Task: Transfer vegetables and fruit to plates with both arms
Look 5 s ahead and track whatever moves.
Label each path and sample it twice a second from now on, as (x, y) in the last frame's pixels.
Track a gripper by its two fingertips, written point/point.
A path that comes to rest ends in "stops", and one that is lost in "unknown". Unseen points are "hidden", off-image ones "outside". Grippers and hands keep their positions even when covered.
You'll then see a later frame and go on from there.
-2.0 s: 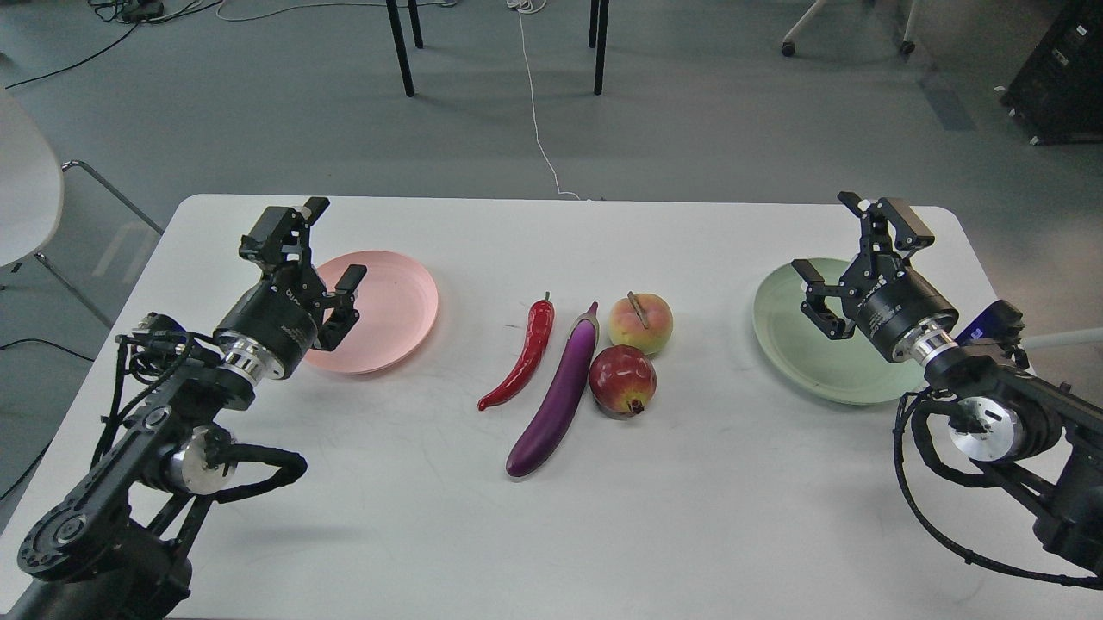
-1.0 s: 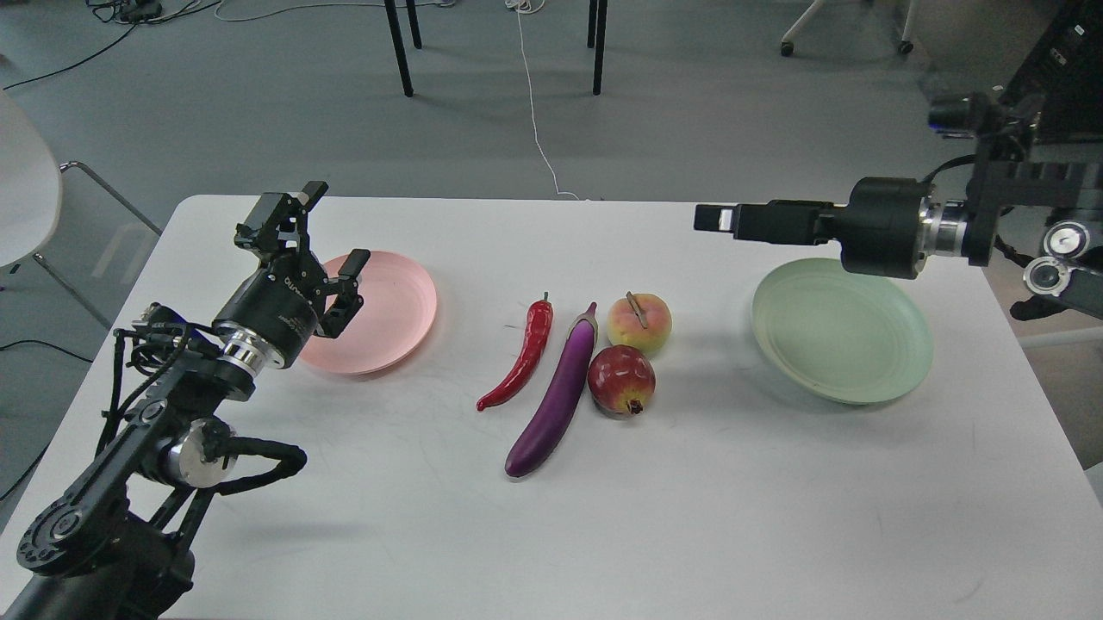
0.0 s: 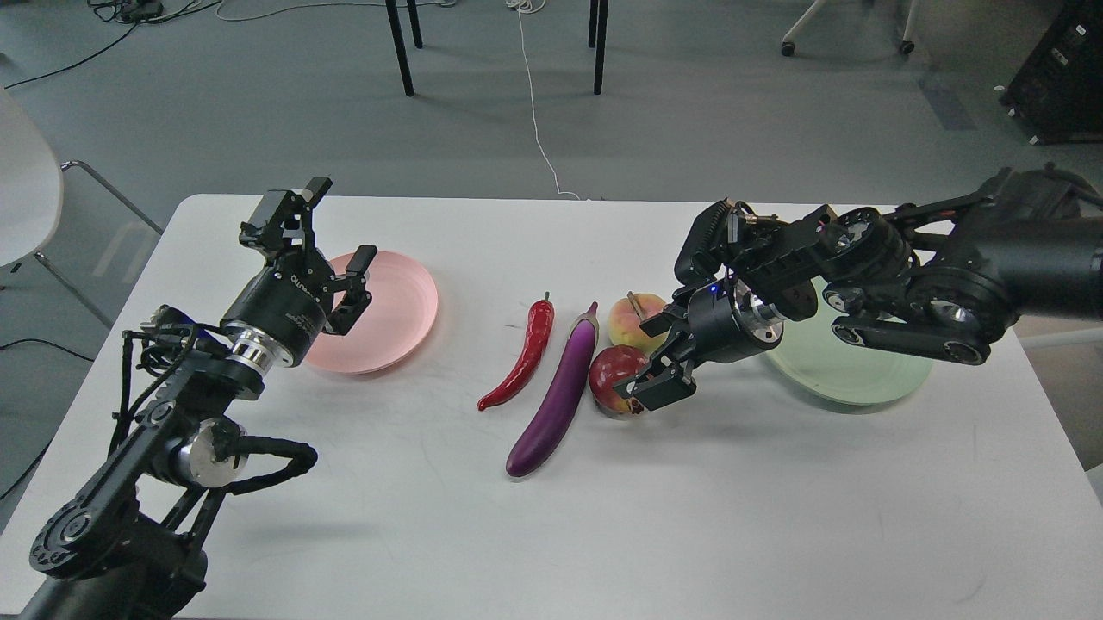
dark red pomegranate: (622, 381) (622, 380) (620, 381) (615, 379) (639, 340) (842, 315) (840, 320) (836, 313) (835, 318) stops
robot's left gripper: (330, 181)/(376, 243) (317, 166)/(365, 229) (301, 158)/(352, 220) (299, 157)/(351, 220) (291, 153)/(344, 216) (293, 155)/(346, 217) (292, 155)/(345, 218) (289, 151)/(343, 214) (280, 149)/(336, 211) (298, 145)/(358, 207) (303, 142)/(363, 204)
robot's right gripper: (619, 392)/(645, 337) (608, 401)/(632, 346) (600, 403)/(623, 348) (611, 397)/(618, 377) (653, 299)/(666, 281) (867, 317)/(883, 301) (817, 343)/(852, 299) (810, 302)/(850, 253) (650, 292)/(690, 249) (646, 338)/(682, 293) (640, 337)/(676, 291)

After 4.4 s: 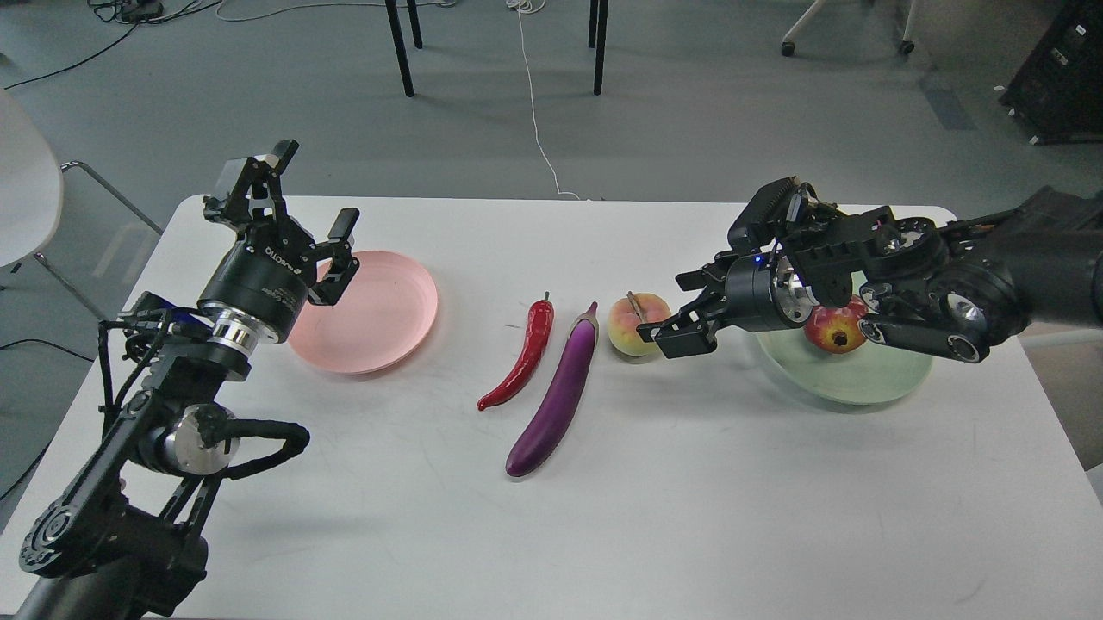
yellow-pink peach: (639, 324) (639, 324) (639, 324) (639, 324) (633, 315) (799, 224) (869, 261) (889, 282) (896, 309) (905, 318) (905, 317)
robot's left gripper: (298, 145)/(358, 207) (303, 142)/(364, 204) (293, 138)/(354, 201) (285, 134)/(346, 197) (281, 133)/(342, 196) (281, 126)/(344, 190) (282, 125)/(345, 189) (279, 123)/(342, 188) (279, 123)/(342, 188) (268, 114)/(332, 180) (274, 63)/(336, 132)
robot's right gripper: (642, 335)/(679, 290) (641, 337)/(677, 291) (626, 338)/(661, 291) (622, 342)/(653, 299) (634, 322)/(646, 304) (788, 234)/(805, 217) (893, 279)/(914, 263) (878, 303)/(914, 275) (873, 311)/(921, 275) (836, 184)/(893, 166) (919, 9)/(879, 86)

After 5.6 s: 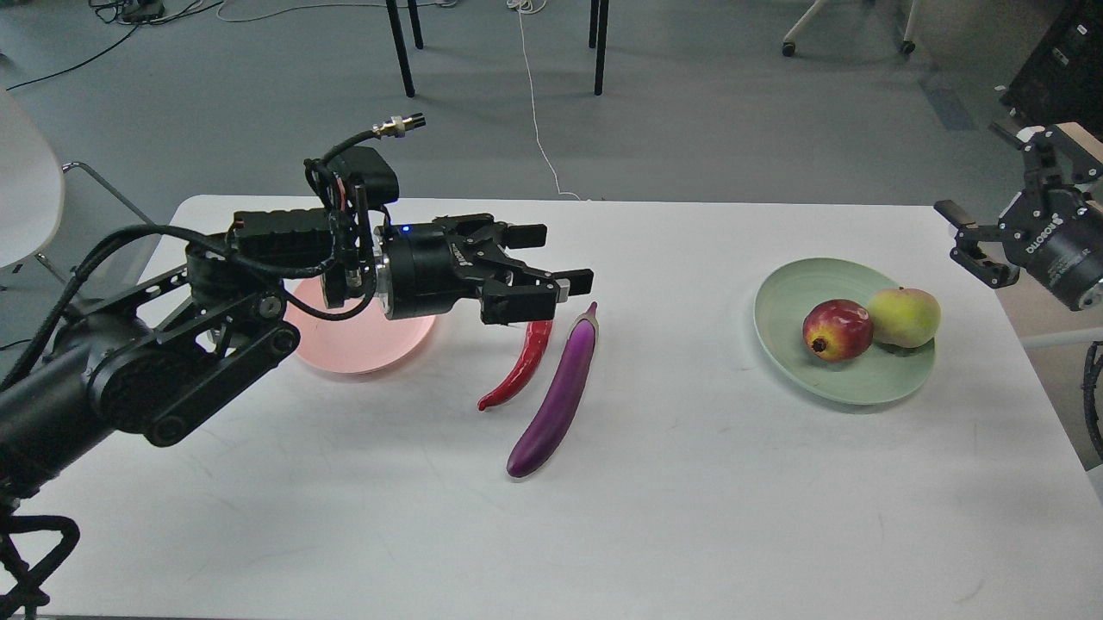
red chili pepper: (526, 356) (526, 356) (526, 356) (524, 355) (522, 353) (522, 353) (522, 353) (472, 302) (388, 226) (292, 289) (345, 290)
robot's left gripper: (596, 287)/(553, 248) (594, 331)/(551, 289) (553, 351)/(514, 309) (538, 354)/(508, 321) (542, 356)/(512, 323) (548, 360)/(518, 326) (535, 363)/(521, 346) (527, 342)/(523, 336) (390, 238)/(383, 233) (301, 304)/(292, 298) (358, 306)/(330, 288)
robot's right gripper: (1007, 133)/(952, 206) (1025, 143)/(971, 214) (1018, 148)/(965, 219) (1016, 154)/(964, 225) (1017, 157)/(965, 227) (1017, 164)/(965, 234) (1018, 171)/(967, 240) (1016, 175)/(965, 244) (1009, 175)/(959, 244) (1000, 176)/(950, 244) (1000, 175)/(950, 244)

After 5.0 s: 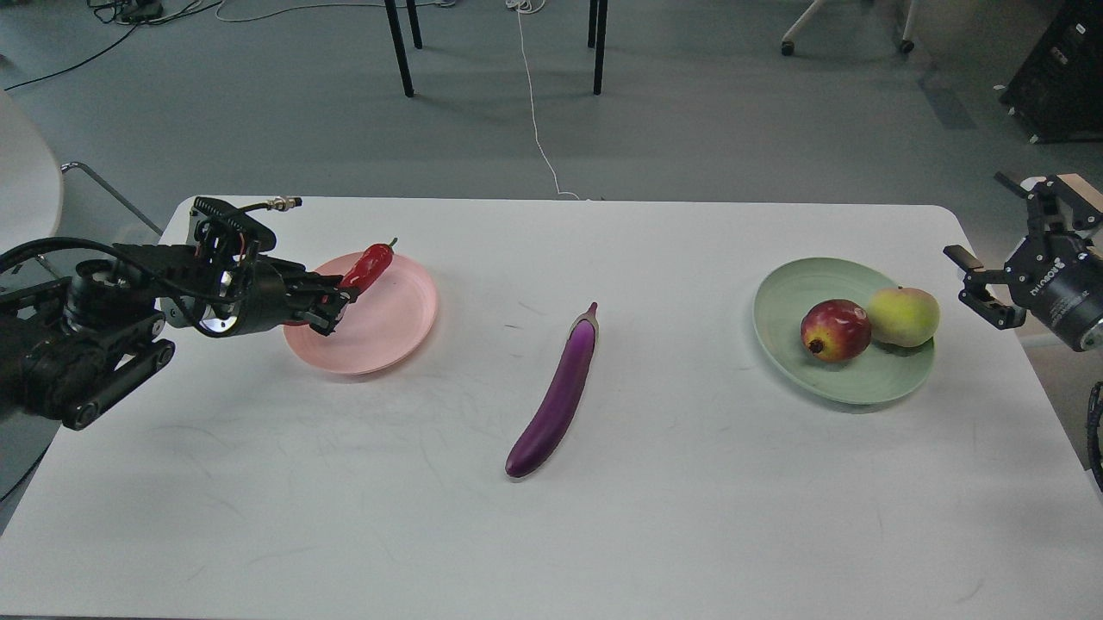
long purple eggplant: (558, 394) (558, 394) (558, 394) (558, 394) (559, 395) (565, 395) (565, 388) (501, 307) (390, 314) (365, 323) (364, 329)
robot's left gripper: (359, 306)/(332, 289) (374, 292)/(333, 263) (563, 336)/(533, 283) (570, 392)/(541, 343) (580, 402)/(551, 354) (570, 420)/(541, 373) (557, 407)/(554, 403) (492, 323)/(488, 318) (386, 335)/(376, 327) (375, 349)/(330, 314) (405, 258)/(353, 227)
robot's right gripper: (1000, 176)/(950, 244) (1003, 174)/(952, 243) (1006, 176)/(955, 244) (1008, 185)/(958, 253) (1017, 190)/(968, 258) (1019, 191)/(969, 259) (1020, 190)/(970, 258) (1021, 189)/(971, 257) (1017, 188)/(967, 257) (1019, 186)/(968, 254) (1034, 156)/(975, 226)

